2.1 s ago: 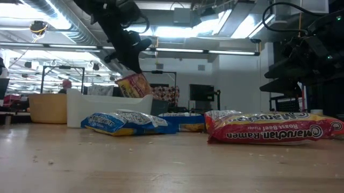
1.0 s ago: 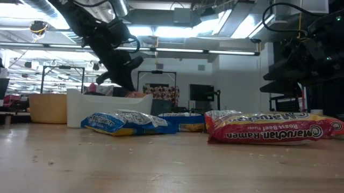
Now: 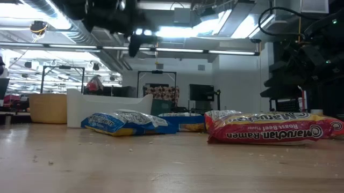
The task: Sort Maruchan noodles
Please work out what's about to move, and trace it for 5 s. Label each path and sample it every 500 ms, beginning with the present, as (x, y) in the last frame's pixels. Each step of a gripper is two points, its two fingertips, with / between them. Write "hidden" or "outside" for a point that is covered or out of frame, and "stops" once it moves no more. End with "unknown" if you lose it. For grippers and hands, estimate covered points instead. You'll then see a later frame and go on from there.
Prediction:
blue ramen packet: (128, 123) (128, 123) (128, 123) (128, 123) (128, 123) (128, 123) (127, 123) (126, 122) (130, 116) (158, 91) (165, 77)
robot's left gripper: (163, 37)/(164, 30) (182, 13)/(183, 4) (215, 38)/(218, 34) (199, 71)/(200, 70) (169, 99)/(166, 98) (169, 116)/(166, 119) (161, 124)/(156, 128) (157, 134)/(154, 137) (152, 136)/(151, 136) (190, 100)/(190, 99) (195, 50)/(195, 50)

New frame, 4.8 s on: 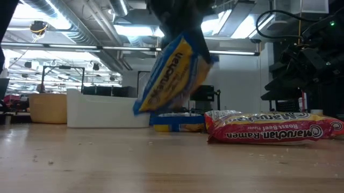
blue ramen packet: (175, 76) (151, 78) (127, 80) (109, 84) (110, 92) (112, 100) stops
robot's left gripper: (208, 62)/(208, 62) (165, 41)/(166, 41) (138, 53)/(138, 53) (119, 80)/(119, 80) (122, 96)/(123, 96) (129, 95)/(135, 98) (179, 63)/(185, 62) (172, 84)/(181, 82) (157, 110)/(168, 110) (156, 117)/(167, 119) (154, 127)/(165, 130)

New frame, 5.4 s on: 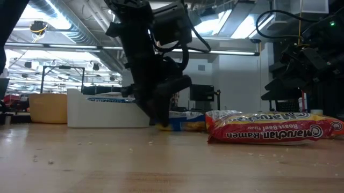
blue ramen packet: (181, 121) (183, 119) (182, 105) (184, 68) (145, 18) (119, 14) (128, 40) (125, 59) (127, 59) (124, 60) (112, 67)
red and white ramen packet: (244, 123) (249, 123) (253, 123) stops
orange-red ramen packet: (312, 126) (316, 127) (320, 127) stops
robot's left gripper: (162, 126)/(166, 126) (178, 120)/(178, 120) (199, 86)/(199, 86) (197, 45)/(197, 45) (161, 0)/(161, 0) outside (134, 14)/(134, 14) (127, 34)/(127, 34) (129, 36)/(129, 36) (129, 24)/(129, 24) (118, 39)/(118, 39)

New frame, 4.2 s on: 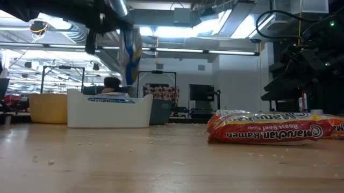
blue ramen packet: (131, 56) (119, 63) (108, 70) (98, 77) (105, 83) (106, 87) (109, 87) (117, 84) (121, 86) (121, 94) (121, 93)
robot's left gripper: (134, 25)/(134, 25) (124, 34)/(124, 34) (113, 39)/(113, 39) (114, 59)/(114, 59) (126, 71)/(126, 71) (128, 82)/(130, 81) (136, 76)/(140, 72) (136, 77)/(139, 74) (143, 70)/(146, 67) (127, 80)/(130, 78) (119, 75)/(123, 75)

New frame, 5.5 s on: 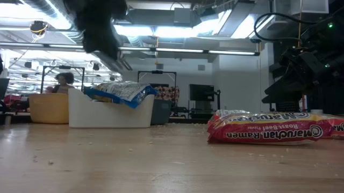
robot's left gripper: (117, 58)/(117, 52) (129, 95)/(132, 93) (112, 99)/(115, 99) (106, 82)/(109, 81) (108, 74)/(111, 73) (114, 82)/(116, 80) (101, 95)/(103, 97) (101, 84)/(104, 86) (125, 58)/(127, 56) (121, 98)/(122, 98) (104, 105)/(105, 108)
robot's right gripper: (266, 94)/(264, 103) (267, 98)/(265, 107) (267, 99)/(265, 107) (267, 99)/(265, 107) (267, 101)/(266, 109) (267, 101)/(266, 109) (267, 101)/(266, 109) (268, 102)/(266, 110) stops

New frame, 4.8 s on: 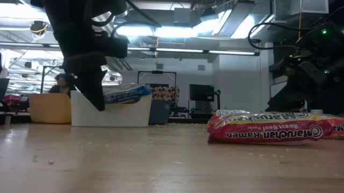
robot's left gripper: (102, 109)/(103, 111) (108, 102)/(110, 105) (103, 98)/(105, 102) (110, 85)/(112, 88) (117, 79)/(119, 81) (156, 49)/(159, 49) (136, 91)/(141, 91) (135, 87)/(140, 87) (138, 57)/(142, 56) (136, 72)/(140, 72) (161, 81)/(164, 80)

